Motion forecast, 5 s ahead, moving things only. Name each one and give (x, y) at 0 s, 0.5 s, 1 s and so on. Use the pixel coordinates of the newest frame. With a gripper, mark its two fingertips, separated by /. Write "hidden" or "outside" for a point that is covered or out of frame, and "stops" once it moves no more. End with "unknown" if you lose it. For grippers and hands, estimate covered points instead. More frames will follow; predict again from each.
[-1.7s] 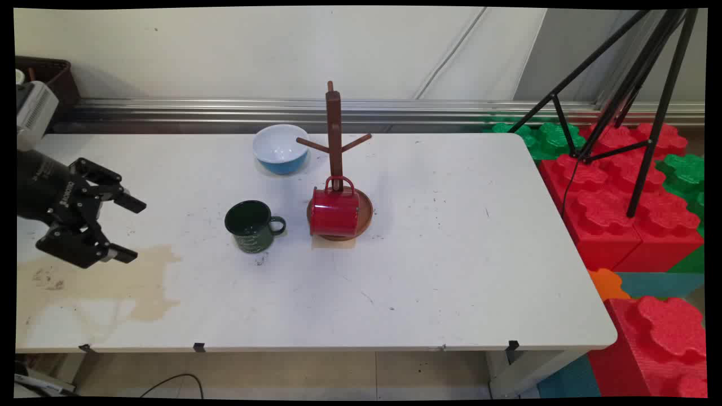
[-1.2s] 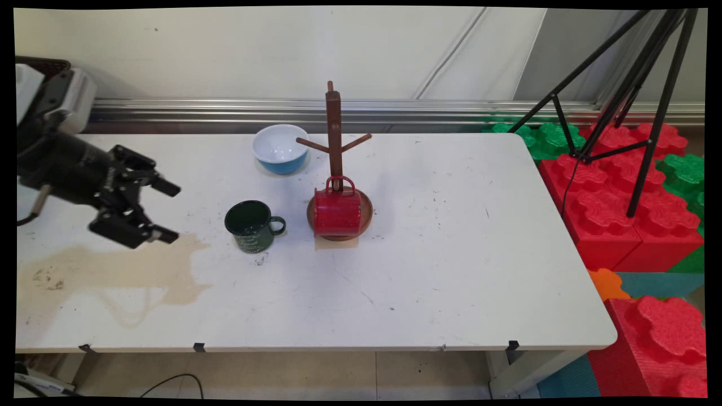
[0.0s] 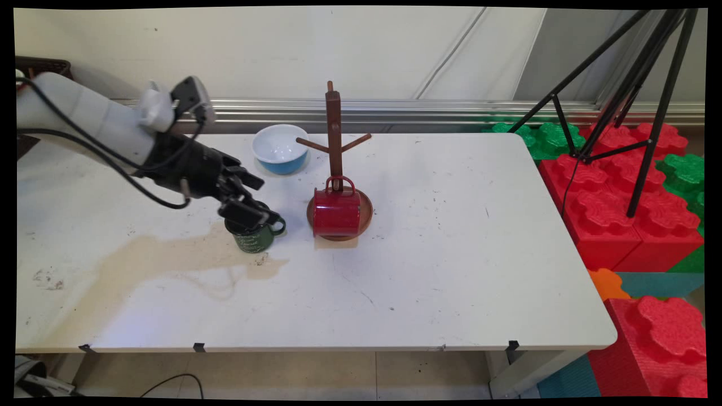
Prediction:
robot gripper: (266, 219)/(263, 184) (298, 223)/(282, 192) (318, 228)/(299, 199) (330, 232)/(311, 205) (338, 235)/(319, 209) (345, 236)/(324, 210) (346, 232)/(331, 214) (345, 228)/(337, 219) (340, 229)/(331, 220) (335, 232)/(326, 222) (334, 231)/(325, 223)

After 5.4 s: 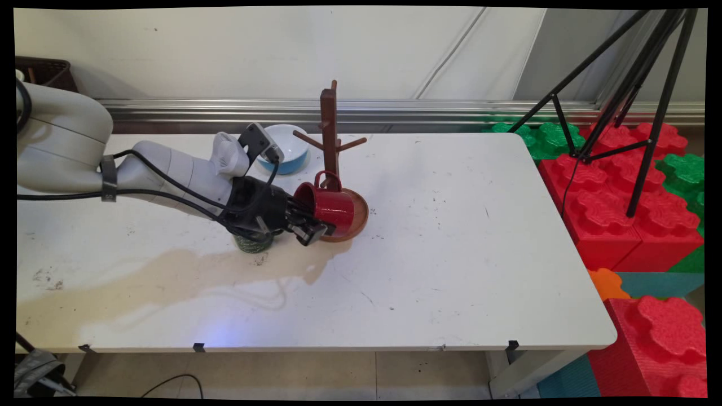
red mug: (325, 206) (324, 204) (324, 202) (323, 200) (322, 200) (320, 202) (316, 205) (313, 210) (303, 217) (280, 220) (250, 214)
robot gripper: (333, 229)/(324, 221) (332, 227)/(323, 219) (331, 225)/(323, 218) (330, 223)/(322, 217) (327, 225)/(320, 218) (323, 228)/(317, 221) (318, 233)/(314, 226) (313, 240)/(310, 233) (299, 248)/(299, 241) (272, 251)/(273, 244) (237, 245)/(240, 238)

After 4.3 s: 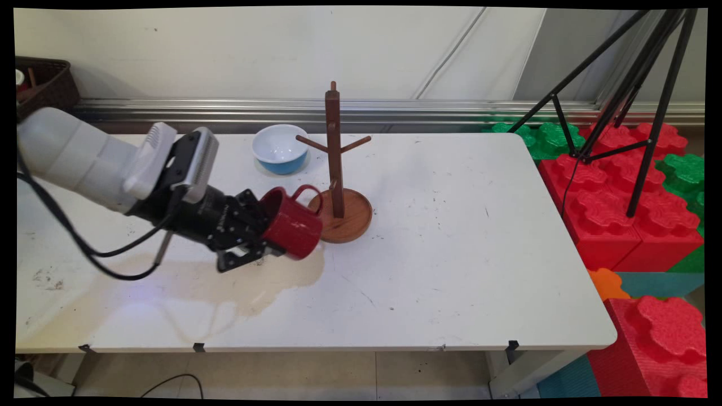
red mug: (290, 222) (260, 216) (231, 211) (210, 190) (203, 165) (190, 165) (178, 184) (181, 197) (190, 205) (191, 210) (192, 215)
robot gripper: (283, 253)/(284, 246) (249, 247)/(251, 240) (214, 241)/(218, 234) (192, 217)/(195, 210) (186, 189)/(188, 184) (174, 187)/(178, 183) (163, 206)/(166, 200) (168, 218)/(171, 212) (176, 226)/(179, 220) (177, 230)/(181, 224) (175, 236)/(182, 224)

